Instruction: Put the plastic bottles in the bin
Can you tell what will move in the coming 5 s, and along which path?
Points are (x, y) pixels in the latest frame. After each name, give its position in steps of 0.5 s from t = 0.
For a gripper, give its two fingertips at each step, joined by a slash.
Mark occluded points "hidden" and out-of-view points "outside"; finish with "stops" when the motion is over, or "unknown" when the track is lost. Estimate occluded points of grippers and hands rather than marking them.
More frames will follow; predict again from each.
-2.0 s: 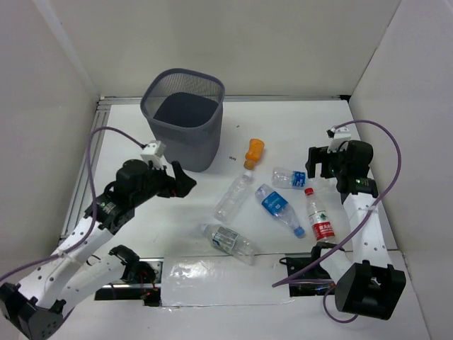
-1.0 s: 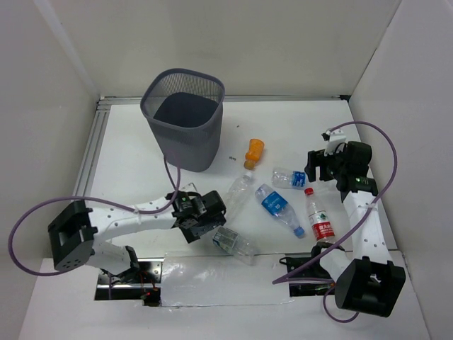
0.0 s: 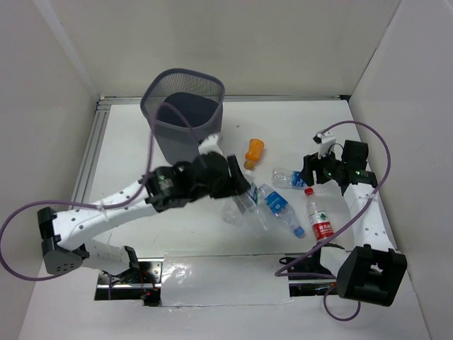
clear bottle with green and white label: (250, 205) (198, 85) (185, 119) hidden hidden hidden hidden hidden hidden hidden hidden
blue-capped bottle with wide blue label: (279, 209) (279, 209) (279, 209) (279, 208) (283, 204) (257, 94) (187, 104) (188, 137) stops
clear unlabelled bottle: (239, 198) (239, 198) (239, 198) (239, 198) (239, 198) (239, 198) (239, 198) (239, 198) hidden hidden (182, 101)
left gripper: (235, 196)/(249, 186) (175, 82)/(190, 66) (173, 103)/(200, 102) (204, 184)/(229, 191) (197, 211)/(223, 220) (204, 216)/(229, 227) (204, 220)/(228, 231) (220, 213)/(239, 222) (229, 198)/(245, 207) (201, 149)/(222, 154) (166, 97)/(195, 97)
right gripper: (306, 184)/(320, 183) (297, 185)/(309, 191) (278, 191)/(292, 199) (258, 191)/(273, 204) (265, 196)/(280, 192) (250, 86)/(265, 100) (179, 92)/(197, 105) (240, 94)/(255, 105) (298, 125)/(312, 135) (299, 152)/(313, 162) (291, 171)/(305, 182)

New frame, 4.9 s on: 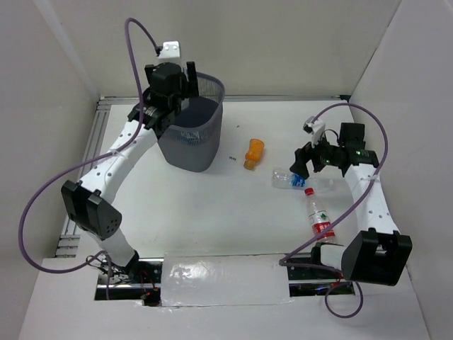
clear unlabelled bottle: (182, 96) (183, 120) (182, 130) (182, 130) (180, 130) (177, 127) (177, 127) (177, 127) (177, 127) hidden hidden
clear bottle with narrow blue label: (301, 179) (300, 180) (286, 162) (228, 82) (185, 109) (191, 120) (192, 120) (192, 120) hidden (192, 120) (192, 120)
small orange bottle: (253, 153) (253, 153) (253, 153) (253, 153) (253, 153) (253, 153) (255, 149) hidden (244, 62) (209, 77) (195, 118)
left gripper: (166, 96)/(194, 96) (176, 123)/(205, 126) (198, 198)/(222, 207) (198, 225)/(222, 234) (205, 224)/(228, 234) (233, 189)/(254, 198) (245, 157)/(266, 168) (241, 151)/(259, 161) (231, 89)/(251, 97) (196, 79)/(219, 84) (180, 100)/(204, 103)
right gripper: (292, 169)/(306, 178) (286, 177)/(300, 192) (272, 160)/(282, 173) (228, 80)/(235, 100) (177, 93)/(194, 105) (270, 69)/(284, 85) (304, 140)/(319, 152) (304, 160)/(320, 173) (307, 180)/(322, 191) (303, 184)/(317, 197) (295, 184)/(310, 200)

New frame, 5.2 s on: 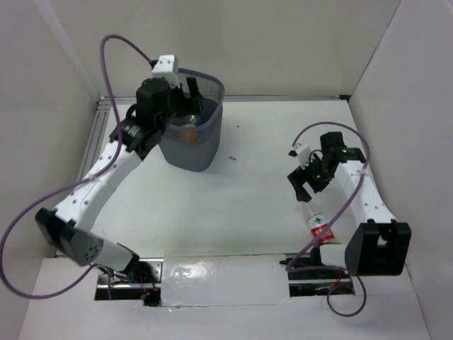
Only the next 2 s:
red-capped bottle with red label: (316, 219) (316, 216) (273, 159) (211, 87) (184, 120)
left gripper: (173, 110)/(197, 110) (191, 169)/(201, 190) (200, 191)/(204, 221) (204, 196)/(207, 225) (203, 196)/(207, 226)
right gripper: (292, 183)/(306, 201) (294, 192)/(308, 204) (259, 145)/(275, 157) (205, 77)/(223, 93) (181, 84)/(196, 99)

